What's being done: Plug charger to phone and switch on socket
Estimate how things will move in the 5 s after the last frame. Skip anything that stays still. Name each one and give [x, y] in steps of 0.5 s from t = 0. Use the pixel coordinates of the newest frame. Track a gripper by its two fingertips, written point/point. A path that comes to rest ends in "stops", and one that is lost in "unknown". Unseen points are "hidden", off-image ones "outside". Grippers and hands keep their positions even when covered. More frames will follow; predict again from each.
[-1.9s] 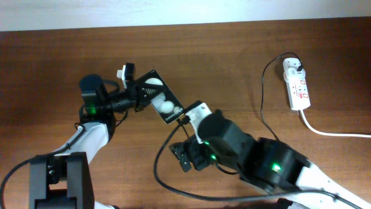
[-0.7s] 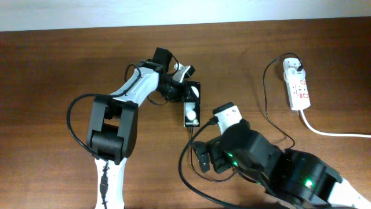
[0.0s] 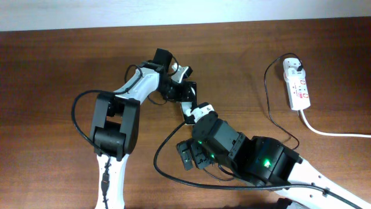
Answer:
robot's left gripper: [192, 99]/[196, 99] [185, 95]/[203, 91] [163, 89]/[186, 88] [173, 97]/[173, 97] [184, 100]/[184, 100] [183, 100]/[183, 100] [177, 96]/[177, 96] [130, 91]/[162, 95] [72, 77]/[116, 71] [24, 115]/[71, 98] [34, 181]/[81, 166]
robot's right gripper: [178, 147]/[207, 133] [180, 149]/[209, 134] [181, 150]/[210, 135] [183, 151]/[212, 136] [185, 156]/[214, 141] [190, 161]/[219, 145] [226, 150]/[228, 150] [261, 147]/[261, 147] [274, 156]/[274, 156] [279, 156]/[282, 157] [281, 146]/[284, 147]

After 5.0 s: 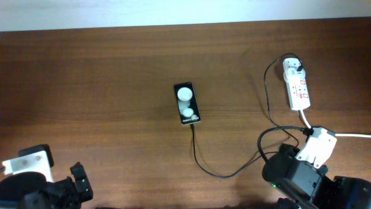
robot's left gripper: [34, 181]/[81, 166] [24, 207]/[73, 190] outside stops
robot's right gripper: [281, 146]/[284, 147] [273, 141]/[273, 141] [285, 132]/[285, 132] [306, 123]/[306, 123] [320, 93]/[320, 93] [317, 80]/[317, 80] [307, 79]/[307, 79] [306, 79]/[306, 79] [303, 81]/[303, 81] [302, 81]/[302, 81] [298, 86]/[298, 86]

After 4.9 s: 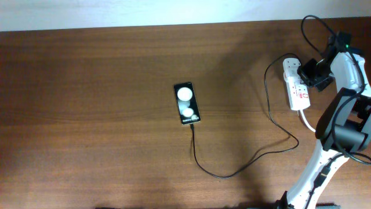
robot's left gripper: outside outside outside outside outside outside outside outside [28, 193]/[71, 181] [72, 132]/[106, 125] [87, 132]/[116, 126]
robot's right gripper: [300, 83]/[300, 83] [306, 95]/[306, 95] [349, 66]/[349, 66] outside outside outside outside outside outside outside outside

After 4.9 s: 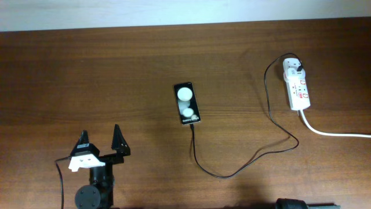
robot's left gripper: [86, 132]/[116, 126] [91, 137]/[120, 130] [91, 137]/[120, 130] [91, 137]/[120, 130] [94, 134]/[126, 132] stops
robot's right gripper: outside outside outside outside outside outside [322, 187]/[351, 181] [301, 148]/[327, 150] [282, 118]/[308, 120] [270, 119]/[293, 121] [265, 124]/[287, 128]

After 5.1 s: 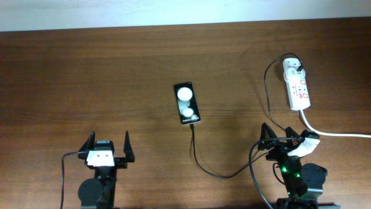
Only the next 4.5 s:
robot's right gripper: [265, 124]/[287, 128] [267, 123]/[290, 126] [253, 128]/[279, 124] [259, 126]/[290, 123] stops

